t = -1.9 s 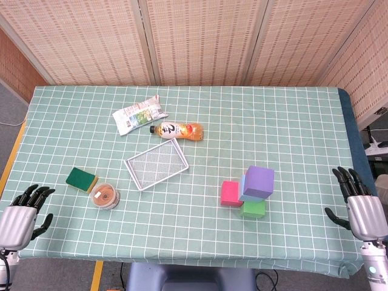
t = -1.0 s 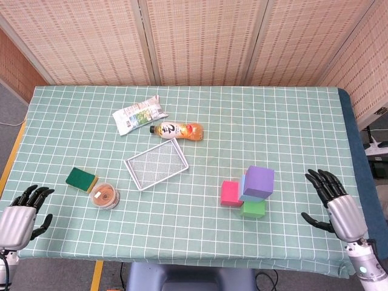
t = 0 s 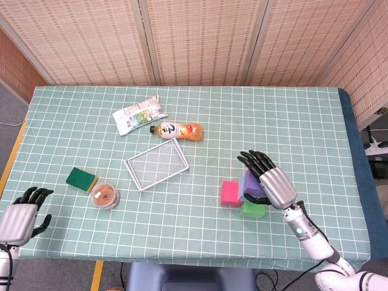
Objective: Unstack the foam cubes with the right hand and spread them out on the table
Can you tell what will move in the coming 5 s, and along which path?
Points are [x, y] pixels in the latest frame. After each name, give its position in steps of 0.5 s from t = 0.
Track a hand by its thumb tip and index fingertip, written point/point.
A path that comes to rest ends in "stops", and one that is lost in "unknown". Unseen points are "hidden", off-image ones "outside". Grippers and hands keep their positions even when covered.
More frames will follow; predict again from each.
purple foam cube: [258, 183] [264, 181] [315, 172] [290, 163] [281, 153] stops
light blue foam cube: [252, 189] [253, 190] [253, 190] [253, 190] [253, 190] [253, 191] [263, 183] [278, 154] [264, 149] [245, 148] [235, 148]
right robot hand: [244, 195]/[238, 158] [250, 186]/[255, 175] [300, 173]/[306, 163] [289, 188]/[289, 155] [270, 207]/[262, 169] [248, 205]/[239, 173] [252, 189]/[252, 175] [265, 157]/[269, 147] [251, 154]/[253, 142] [247, 161]/[246, 130] [258, 196]/[249, 165]

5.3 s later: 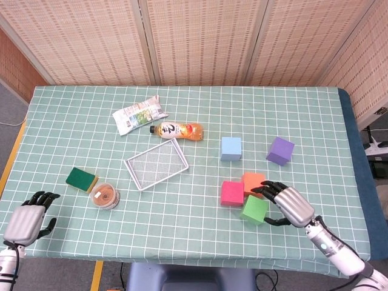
green foam cube: [255, 210] [255, 210] [255, 210] [255, 210] [255, 210] [254, 209] [253, 210] [251, 212] [263, 210] [281, 207] [305, 203]
right robot hand: [265, 219]/[252, 190] [267, 225]/[253, 197] [264, 226]/[250, 196] [265, 224]/[252, 191] [266, 223]/[255, 190] [266, 224]/[256, 191] [262, 225]/[253, 191] [256, 228]/[249, 194] [266, 226]/[260, 194] [283, 222]/[277, 193] [304, 220]/[298, 184]

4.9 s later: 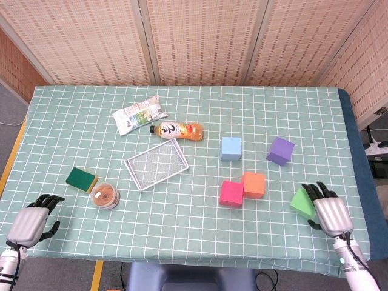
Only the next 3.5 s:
green foam cube: [304, 203] [312, 206] stops
orange foam cube: [253, 185] [253, 185] [253, 185] [253, 184] [258, 182] [269, 196] [275, 216] [277, 220]
right robot hand: [309, 221]/[303, 185] [276, 215]/[270, 176] [259, 202]/[250, 167] [254, 197]/[246, 166] [258, 195]/[252, 168] [269, 209]/[263, 181] [278, 231]/[265, 197] [294, 219]/[288, 181]

